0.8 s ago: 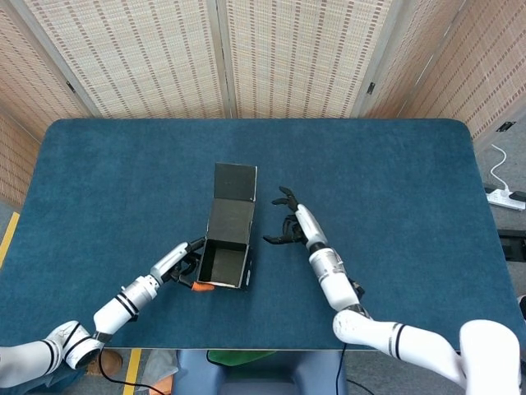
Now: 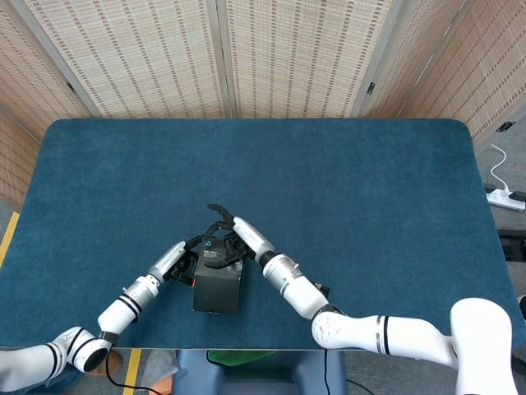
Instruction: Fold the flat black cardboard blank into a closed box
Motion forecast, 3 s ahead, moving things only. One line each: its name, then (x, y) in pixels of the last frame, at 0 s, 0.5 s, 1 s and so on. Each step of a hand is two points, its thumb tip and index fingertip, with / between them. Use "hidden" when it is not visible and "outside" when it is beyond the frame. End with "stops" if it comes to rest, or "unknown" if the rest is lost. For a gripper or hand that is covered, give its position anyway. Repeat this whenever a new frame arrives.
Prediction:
black cardboard box: (219, 276) (215, 273) (210, 271) (213, 266) (217, 258) (219, 253) (219, 253)
left robot hand: (200, 285)/(205, 236) (199, 284)/(202, 239) (191, 287)/(199, 233) (181, 282)/(187, 230) (177, 280)/(182, 227) (173, 278)/(177, 224) (158, 268)/(159, 214)
right robot hand: (206, 264)/(206, 235) (215, 284)/(210, 244) (217, 286)/(212, 249) (221, 285)/(210, 248) (226, 279)/(211, 245) (233, 268)/(219, 242) (244, 258)/(231, 230)

